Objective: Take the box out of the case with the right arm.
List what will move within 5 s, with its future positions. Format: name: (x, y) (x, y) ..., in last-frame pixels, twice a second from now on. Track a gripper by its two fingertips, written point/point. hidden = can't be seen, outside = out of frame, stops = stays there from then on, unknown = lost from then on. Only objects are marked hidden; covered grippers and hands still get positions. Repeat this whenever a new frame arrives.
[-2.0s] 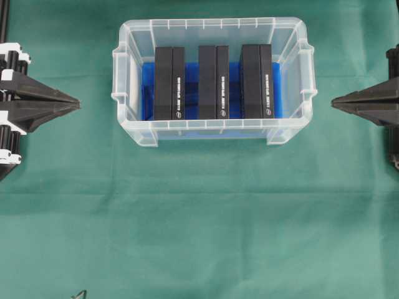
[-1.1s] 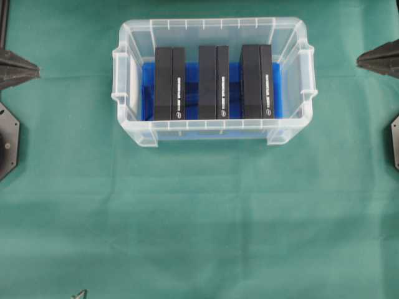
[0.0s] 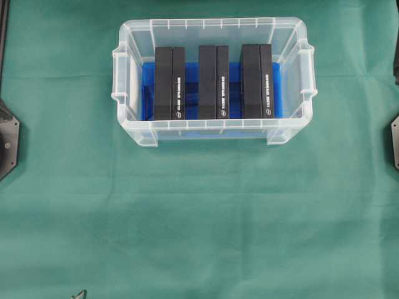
robot's left gripper: (6, 123)/(6, 129) (6, 124)/(6, 129) (6, 124)/(6, 129) (5, 124)/(5, 129) (5, 123)/(4, 129) (4, 123)/(3, 129) outside stops
robot's right gripper: outside outside (398, 94)/outside (385, 53)/(387, 53) (375, 50)/(396, 49) (361, 50)/outside (337, 48)/(385, 47) (258, 47)/(306, 45) (193, 49)/(240, 45) (190, 52)/(237, 48) (190, 52)/(237, 48)

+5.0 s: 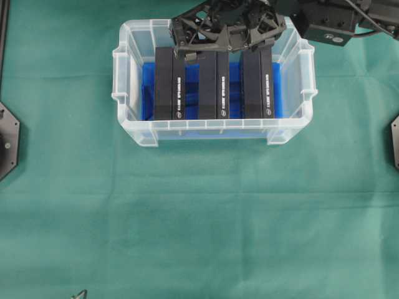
black camera box: (214, 86) (214, 86) (214, 86) (214, 86) (214, 86) (215, 86) (216, 86) (217, 86) (216, 83) (216, 62) (224, 30)
robot's right gripper: (190, 52)/(237, 48) (190, 52)/(237, 48) (190, 52)/(237, 48) (192, 59)/(238, 54) (191, 74)/(233, 69) (194, 80)/(235, 75) (196, 83)/(236, 78) (202, 86)/(232, 84) (198, 84)/(229, 82) (196, 45)/(233, 44) (202, 5)/(244, 6)

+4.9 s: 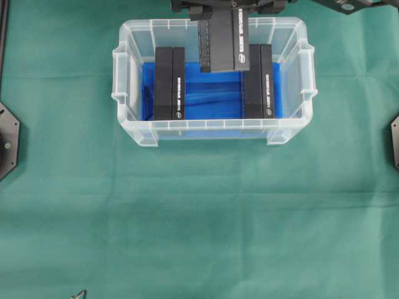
black camera box: (223, 31) (226, 24) (226, 26) (226, 27) (231, 30) (232, 32) (232, 32) (232, 35) (233, 63) (233, 97) (232, 135)
robot's right gripper: (201, 8)/(243, 9) outside outside/(246, 1) (203, 2)/(246, 3) (208, 6)/(252, 6) (208, 7)/(251, 7) (208, 9)/(251, 9) (208, 10)/(251, 10) (207, 23)/(251, 21) (206, 56)/(250, 53) (214, 141)/(260, 138)

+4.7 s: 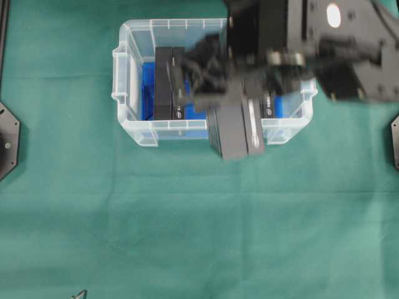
black camera box: (234, 110) (230, 151) (227, 193) (224, 214) (226, 220) stops
robot's right gripper: (207, 82)/(252, 79) (219, 173)/(266, 170) (218, 181)/(262, 178) (203, 207)/(238, 207) (210, 213)/(242, 214) (205, 212)/(249, 213) (207, 203)/(251, 204) (192, 187)/(245, 186) (216, 183)/(270, 179) (290, 180)/(343, 181) (322, 185)/(374, 186)

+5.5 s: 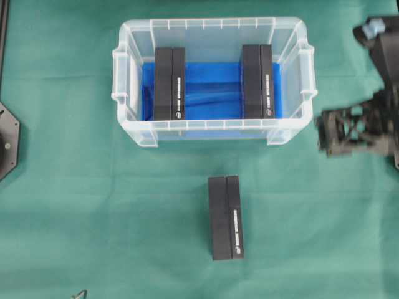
robot's right gripper: (324, 131)/(375, 130) (327, 67)/(378, 64) (331, 54)/(381, 52) (325, 55)/(375, 52) (245, 51)/(294, 49) (150, 59)/(199, 58) (143, 64)/(192, 60) (139, 61)/(189, 58) stops

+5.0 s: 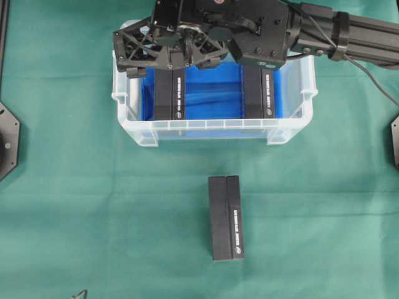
black camera box: (170, 87) (170, 87) (170, 87) (170, 87) (170, 87) (170, 87) (170, 87) (172, 87) (173, 86) (169, 72) (170, 41)
robot's right gripper: (137, 61)/(188, 61) (138, 62)/(188, 62) (139, 66)/(188, 65) (145, 76)/(190, 75) (148, 83)/(190, 83) (149, 83)/(191, 85) (150, 87)/(191, 90) (155, 88)/(186, 91) (157, 87)/(188, 90) (150, 62)/(185, 66) (147, 21)/(187, 27)

